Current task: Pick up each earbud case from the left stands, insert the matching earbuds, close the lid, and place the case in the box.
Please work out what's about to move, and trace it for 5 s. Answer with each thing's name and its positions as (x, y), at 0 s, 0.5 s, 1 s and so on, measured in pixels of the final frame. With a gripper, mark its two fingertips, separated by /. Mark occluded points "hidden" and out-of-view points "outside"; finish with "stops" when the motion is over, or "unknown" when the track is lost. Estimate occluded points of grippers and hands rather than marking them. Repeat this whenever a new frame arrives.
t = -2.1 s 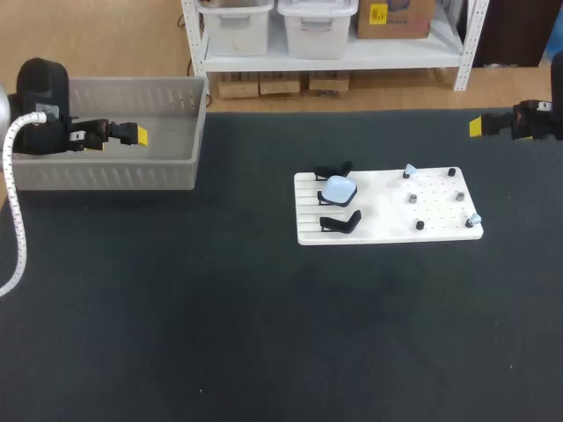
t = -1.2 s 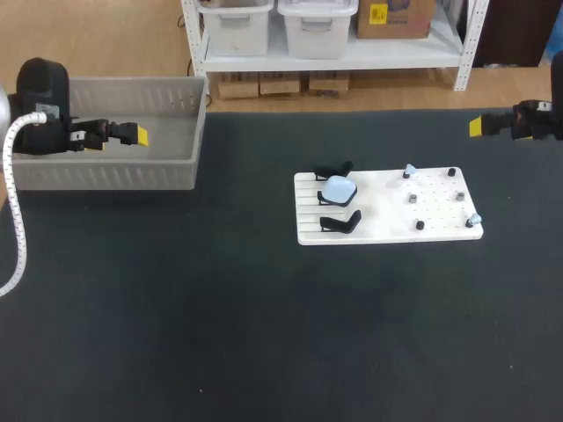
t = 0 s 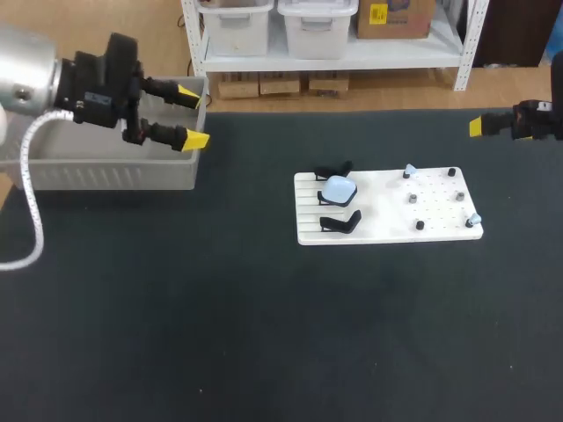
robot's left gripper: (197, 103)/(205, 138) (205, 101)/(203, 134) (238, 132)/(235, 167) (275, 147)/(271, 183) (299, 163)/(297, 197) (311, 177)/(309, 207) (322, 185)/(321, 207) (322, 182)/(321, 202) (327, 184)/(325, 201) (332, 184)/(330, 199) (335, 187)/(334, 199)

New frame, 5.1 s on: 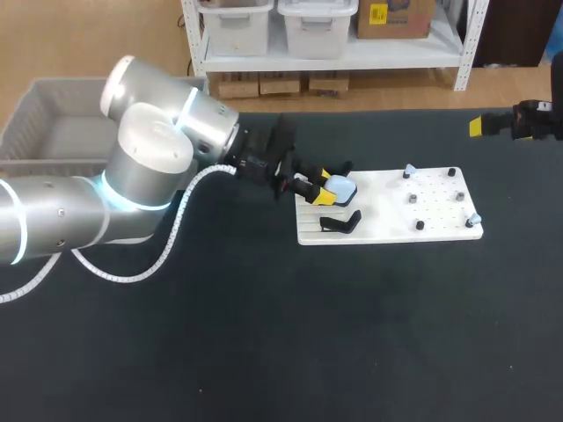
light blue earbud case: (339, 189) (339, 189) (337, 184) (328, 161) (327, 150) stops
robot's left gripper: (335, 187)/(334, 198) (336, 188)/(335, 198) (336, 188)/(335, 197) (323, 159)/(322, 168) (328, 147)/(327, 157) stops
robot's right gripper: (472, 131)/(512, 134) (472, 131)/(512, 134) (472, 131)/(512, 134) (472, 131)/(512, 134) (472, 131)/(512, 134) (472, 131)/(512, 134) (472, 129)/(511, 130) (434, 143)/(470, 134) (391, 165)/(428, 152) (359, 176)/(396, 161) (329, 172)/(367, 160)

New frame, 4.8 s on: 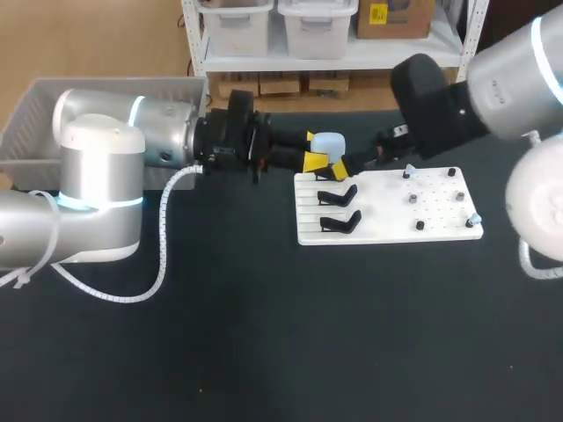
robot's right gripper: (338, 174)/(376, 160) (323, 166)/(361, 156) (326, 162)/(365, 155) (331, 157)/(371, 152) (333, 145)/(374, 140) (367, 128)/(408, 112) (434, 176)/(481, 154) (452, 214)/(500, 189) (456, 230)/(497, 206) (467, 226)/(487, 214) (468, 226)/(488, 214)

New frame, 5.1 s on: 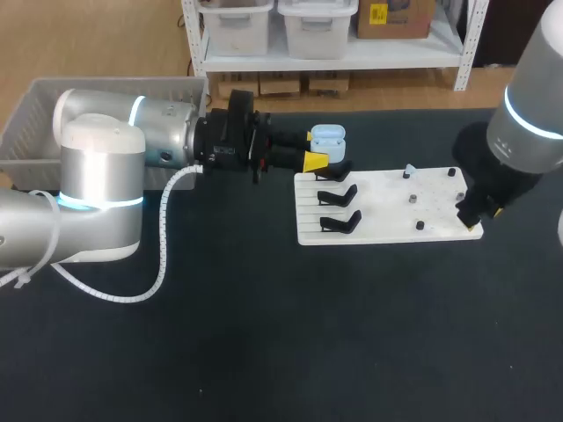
light blue earbud case: (327, 144) (327, 144) (327, 144) (327, 144) (327, 144) (327, 144) (327, 144) (327, 144) (328, 145) (331, 148) (337, 162)
light blue earbud: hidden hidden hidden hidden hidden hidden hidden (438, 175) (405, 161) (401, 158) (400, 157)
robot's left gripper: (328, 147)/(328, 157) (328, 147)/(328, 157) (328, 147)/(328, 157) (328, 147)/(328, 157) (328, 147)/(328, 157) (328, 147)/(328, 157) (328, 147)/(328, 157) (328, 147)/(328, 157) (328, 147)/(328, 157) (331, 151)/(330, 161) (337, 164)/(337, 176)
robot's right gripper: (469, 226)/(488, 214) (467, 226)/(485, 215) (468, 228)/(484, 219) (469, 226)/(483, 218) (470, 226)/(482, 219) (472, 224)/(480, 219) (470, 212)/(479, 207) (434, 180)/(445, 176) (398, 165)/(410, 161) stops

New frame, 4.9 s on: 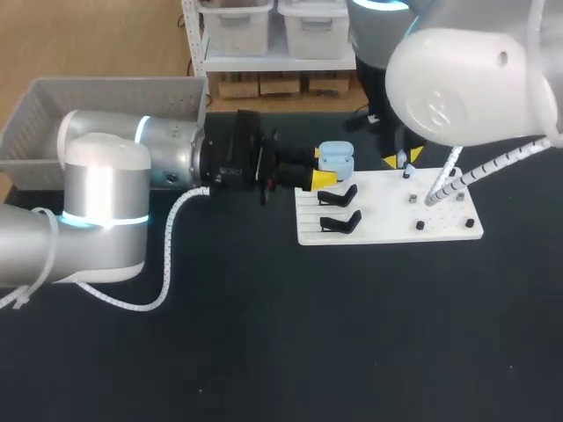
light blue earbud case: (336, 161) (340, 165) (346, 169) stops
light blue earbud: (401, 158) (395, 152) (375, 154) (374, 153) (368, 148) (356, 150) (355, 154) (354, 157) (353, 161) (353, 163) (354, 165)
robot's left gripper: (336, 163)/(336, 175) (341, 168)/(340, 180) (346, 172)/(345, 184) stops
robot's right gripper: (397, 163)/(409, 160) (391, 156)/(403, 154) (371, 157)/(383, 157) (371, 157)/(383, 157) (362, 150)/(374, 151) (353, 154)/(364, 156) (351, 158)/(362, 161) (351, 160)/(362, 162) (353, 162)/(363, 164) (350, 165)/(361, 168) (340, 143)/(388, 152)

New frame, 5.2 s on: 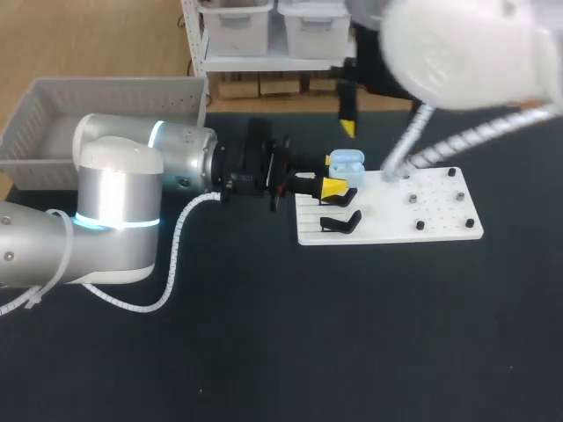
light blue earbud: (410, 170) (410, 170) (410, 170) (410, 170) (410, 170) (410, 170) (410, 170) (411, 168) (412, 166) (413, 164) (417, 149)
robot's right gripper: (358, 134)/(408, 143) (404, 129)/(445, 137) (410, 140)/(442, 145) (410, 160)/(436, 163) (405, 168)/(428, 171) (403, 171)/(423, 175) (404, 173)/(420, 176) (405, 171)/(418, 174) (406, 172)/(415, 173) (409, 164)/(418, 166) (412, 141)/(422, 142)

